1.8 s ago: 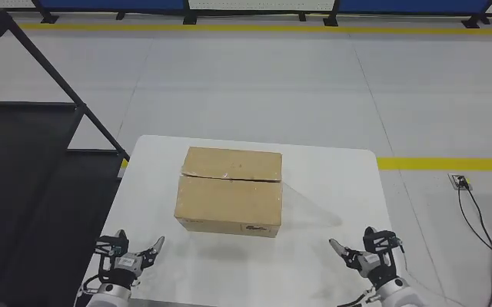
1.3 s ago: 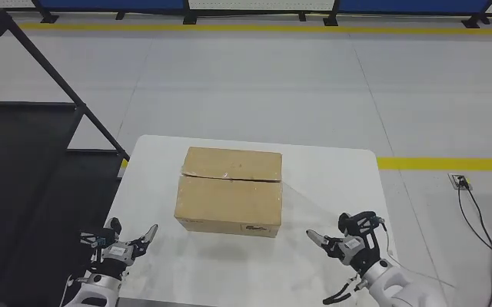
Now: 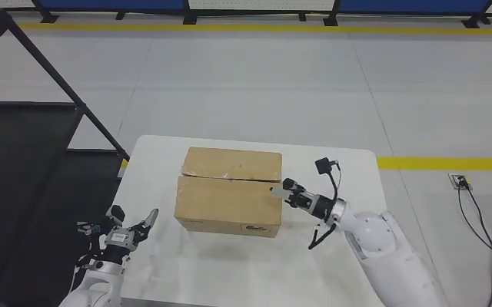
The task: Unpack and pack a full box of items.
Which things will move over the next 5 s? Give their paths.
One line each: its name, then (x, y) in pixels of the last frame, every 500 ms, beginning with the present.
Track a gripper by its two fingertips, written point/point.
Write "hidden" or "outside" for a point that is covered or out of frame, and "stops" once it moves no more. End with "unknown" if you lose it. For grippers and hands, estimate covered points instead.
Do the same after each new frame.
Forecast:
robot's left gripper: (113, 208)/(158, 210) (117, 207)/(162, 210) (120, 203)/(163, 208) (149, 215)/(186, 240) (154, 218)/(190, 244) stops
robot's right gripper: (271, 190)/(282, 185) (288, 222)/(282, 201) (280, 261)/(279, 231) (266, 237)/(271, 224) (272, 216)/(271, 210) (283, 168)/(277, 190) (281, 154)/(275, 180) (266, 126)/(270, 149) (258, 114)/(272, 135) (261, 111)/(272, 136) (259, 115)/(274, 142)

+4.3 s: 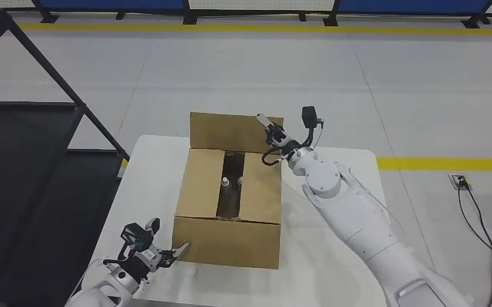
robot's left gripper: (154, 218)/(190, 244) (154, 218)/(190, 244) (154, 218)/(190, 244) (142, 213)/(181, 236) (116, 210)/(158, 220) (120, 211)/(162, 224) (126, 211)/(168, 227) (138, 203)/(181, 223) (154, 194)/(196, 218) (158, 189)/(200, 212) (151, 184)/(196, 205)
robot's right gripper: (258, 114)/(271, 135) (261, 111)/(275, 138) (259, 108)/(271, 135) (220, 138)/(235, 154) (209, 150)/(231, 166) (203, 142)/(223, 164) (197, 130)/(214, 155) (194, 128)/(213, 151) (194, 130)/(214, 153) (196, 131)/(215, 153) (207, 127)/(224, 149)

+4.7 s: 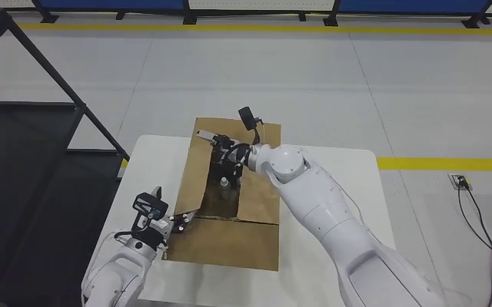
robot's left gripper: (155, 187)/(199, 209) (149, 183)/(194, 204) (144, 182)/(190, 202) (126, 184)/(174, 197) (110, 198)/(157, 201) (122, 205)/(167, 210) (116, 204)/(162, 207) (85, 193)/(144, 201) (177, 176)/(221, 201) (202, 178)/(239, 206) (230, 194)/(257, 208)
robot's right gripper: (198, 131)/(217, 153) (214, 123)/(230, 146) (225, 120)/(240, 145) (238, 117)/(249, 142) (258, 110)/(262, 136) (268, 112)/(270, 136) (276, 111)/(276, 136) (297, 116)/(292, 140) (322, 155)/(313, 161) (325, 162)/(315, 167) (349, 181)/(329, 176)

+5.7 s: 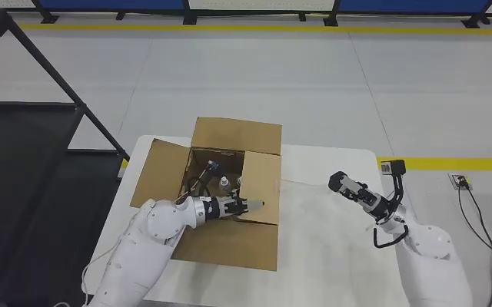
robot's left gripper: (243, 196)/(264, 203) (253, 186)/(274, 198) (271, 178)/(296, 193) (287, 183)/(314, 198) (291, 191)/(319, 205) (293, 189)/(320, 202) (292, 186)/(318, 201) (294, 189)/(321, 204) (295, 189)/(321, 204) (294, 183)/(319, 199) (263, 161)/(284, 180)
robot's right gripper: (343, 179)/(332, 176) (359, 180)/(349, 181) (371, 182)/(361, 185) (383, 179)/(370, 182) (388, 177)/(374, 180) (385, 175)/(373, 178) (373, 178)/(364, 180) (341, 173)/(340, 179) (338, 167)/(341, 179) (342, 166)/(343, 177) (356, 152)/(348, 155)

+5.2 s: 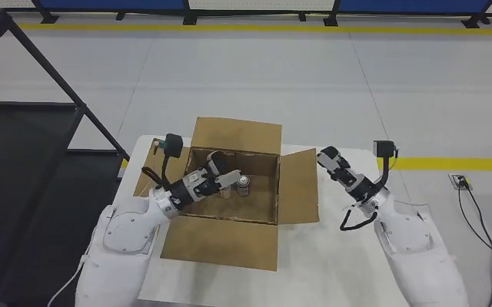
aerosol spray can: (243, 186) (243, 186) (243, 186) (242, 186) (242, 186) (241, 185) (240, 185) (239, 184) (243, 179) (286, 169) (338, 199)
robot's left gripper: (224, 157)/(241, 175) (124, 184)/(129, 195) (112, 202)/(112, 215) (105, 194)/(100, 202) stops
robot's right gripper: (319, 157)/(322, 151) (232, 191)/(261, 167) (223, 192)/(255, 168) (224, 203)/(252, 173) (230, 198)/(254, 172) (233, 192)/(245, 178) (234, 189)/(242, 181) (233, 185)/(241, 177) (235, 181)/(245, 172) (271, 170)/(285, 163) (341, 199)/(356, 198)

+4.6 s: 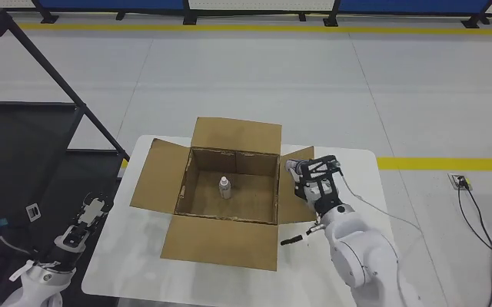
aerosol spray can: (296, 167) (349, 207) stops
small white bottle: (225, 187) (225, 187) (225, 187) (225, 187) (225, 187) (225, 187) (225, 187) (225, 187) (225, 187) (219, 182) (214, 176)
robot's left gripper: (103, 195)/(98, 202) (103, 195)/(98, 202) (103, 195)/(98, 202) (103, 195)/(98, 202) (103, 195)/(98, 202) (103, 195)/(98, 202) (93, 196)/(85, 199) (87, 196)/(78, 197) stops
robot's right gripper: (289, 169)/(304, 163) (342, 205)/(357, 205) (341, 210)/(354, 210) (338, 206)/(353, 206) (334, 203)/(365, 205) (312, 183)/(360, 177) (224, 193)/(260, 162) (206, 201)/(235, 174) (208, 197)/(233, 177) (212, 184)/(218, 179) (201, 171)/(207, 166)

